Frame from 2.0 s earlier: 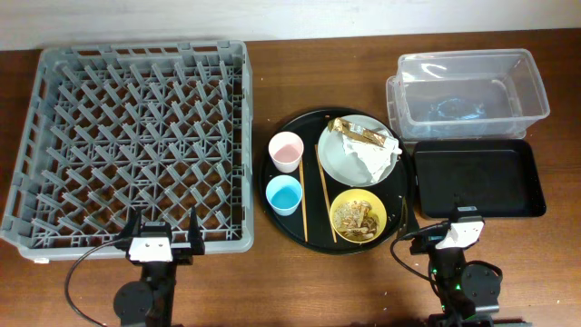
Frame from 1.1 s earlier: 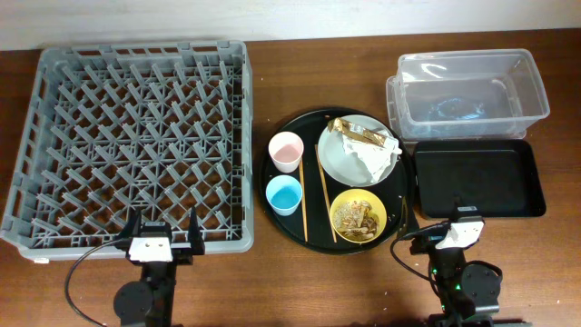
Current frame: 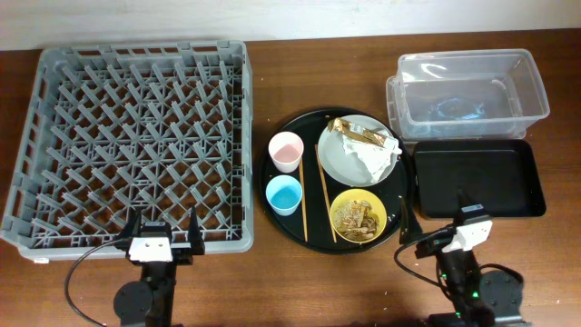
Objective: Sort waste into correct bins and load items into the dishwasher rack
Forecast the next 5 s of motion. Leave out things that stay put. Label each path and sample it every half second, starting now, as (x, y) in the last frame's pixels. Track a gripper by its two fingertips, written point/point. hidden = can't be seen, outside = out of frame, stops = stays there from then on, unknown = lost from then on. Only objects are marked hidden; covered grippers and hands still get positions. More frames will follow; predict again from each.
gold foil wrapper: (358, 133) (358, 133) hidden hidden hidden (464, 115) (464, 115) (464, 115) (464, 115) hidden (464, 115)
crumpled white napkin: (371, 150) (371, 150) (371, 150) (371, 150) (371, 150) (371, 150) (371, 150) (371, 148) (451, 101) hidden (452, 102)
robot's right gripper: (405, 197)/(454, 187) (393, 146)/(440, 134) (364, 143)/(399, 129) (362, 142)/(375, 135) (447, 76)/(447, 76) (421, 54)/(456, 77) (350, 143)/(383, 139) (370, 138)/(370, 138) (443, 71)/(478, 89) (353, 133)/(386, 141) (324, 205)/(345, 208)

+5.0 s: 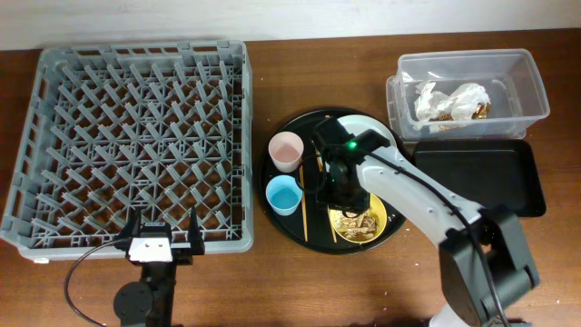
yellow bowl: (358, 216) (362, 216) (367, 216) (369, 189) (425, 167) (450, 165) (446, 166) (450, 160) (463, 149) (473, 144) (474, 144)
robot's right gripper: (324, 205)/(345, 208) (329, 218)/(343, 219) (338, 219)/(346, 219) (339, 195)/(339, 195) (413, 159)/(413, 159) (424, 161)/(425, 161) (416, 166)/(416, 166) (443, 151)/(443, 151) (454, 144)/(454, 144) (476, 143)/(476, 143) (478, 140)/(478, 140)

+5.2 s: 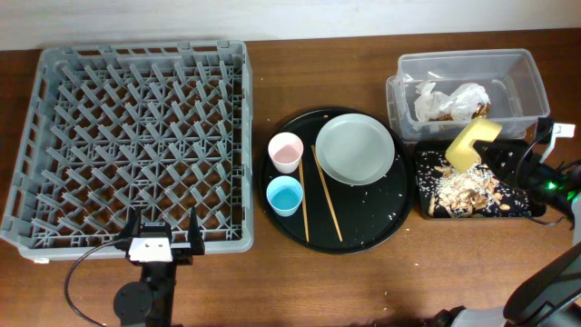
yellow bowl: (473, 144) (471, 145) (473, 149) (481, 158) (481, 156) (422, 166) (369, 202) (368, 210) stops
pink cup: (286, 152) (286, 152) (286, 152) (286, 152) (286, 152) (286, 152) (286, 152) (286, 152) (286, 152) (286, 152) (293, 140)
robot's right gripper: (475, 144)/(475, 144) (475, 144)/(475, 144) (473, 147)/(473, 147) (474, 154)/(474, 154) (482, 150)/(483, 150) (375, 156)/(376, 156) (347, 211)/(347, 211) (315, 150)/(335, 149) (305, 142)/(324, 141) (299, 145)/(306, 145) (304, 148)/(304, 148)

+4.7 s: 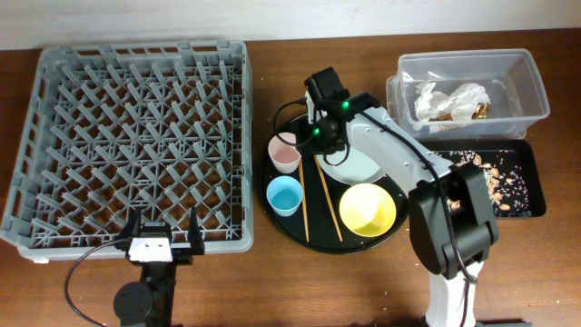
pink cup: (286, 152) (298, 132) (309, 112) (300, 110) (264, 107) (244, 105) (230, 102) (208, 99) (212, 115) (216, 161) (221, 190)
robot's left gripper: (139, 209)/(190, 208) (140, 206)/(190, 204) (153, 144)/(196, 137) (207, 101)/(232, 115) (230, 106)/(229, 108) (249, 116)/(246, 114) (240, 116)/(238, 115) (194, 95)/(195, 102) (172, 105)/(187, 92) (191, 172)/(220, 171) (201, 186)/(238, 185)
robot's right gripper: (297, 147)/(308, 147) (326, 117)/(327, 117) (325, 110)/(325, 110) (311, 110)/(312, 110) (278, 100)/(278, 100) (257, 97)/(257, 97) (248, 108)/(248, 107) (286, 98)/(308, 98) (292, 98)/(318, 99) (295, 102)/(326, 104) (299, 121)/(327, 123)

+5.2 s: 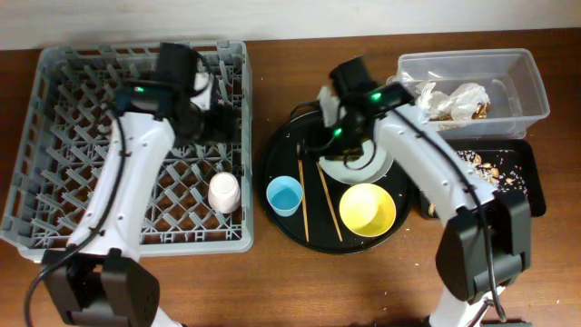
blue cup: (284, 195) (284, 158) (284, 121) (271, 92) (251, 92) (241, 99) (223, 134) (224, 148) stops
robot's left gripper: (198, 137)/(236, 133) (176, 131)/(216, 121) (200, 121)/(237, 112) (242, 96)/(251, 98) (253, 95)/(250, 94) (237, 100)/(245, 98) (200, 133)/(228, 138) (202, 126)/(244, 131) (238, 109)/(279, 114) (322, 174)/(349, 192) (346, 193)/(351, 198)
robot's right gripper: (300, 158)/(324, 157) (296, 187)/(313, 183) (305, 142)/(306, 142) (292, 86)/(292, 86) (263, 89)/(263, 89) (268, 98)/(285, 97) (289, 103)/(316, 106) (299, 108)/(328, 113) (357, 141)/(399, 148) (463, 90)/(503, 116) (463, 90)/(503, 116)

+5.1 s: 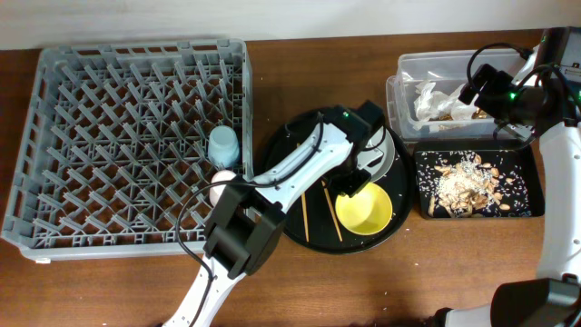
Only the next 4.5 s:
yellow bowl: (364, 208) (220, 75) (173, 40) (203, 63) (201, 70) (198, 59) (210, 72) (218, 86) stops
robot's left gripper: (346, 193)/(346, 193) (195, 68)/(195, 68) (165, 47)/(165, 47) (187, 59)/(187, 59) (187, 63)/(187, 63) (188, 56)/(188, 56) (201, 66)/(205, 68) (222, 73)/(250, 86) (310, 108)/(332, 124) (320, 123)/(331, 129)

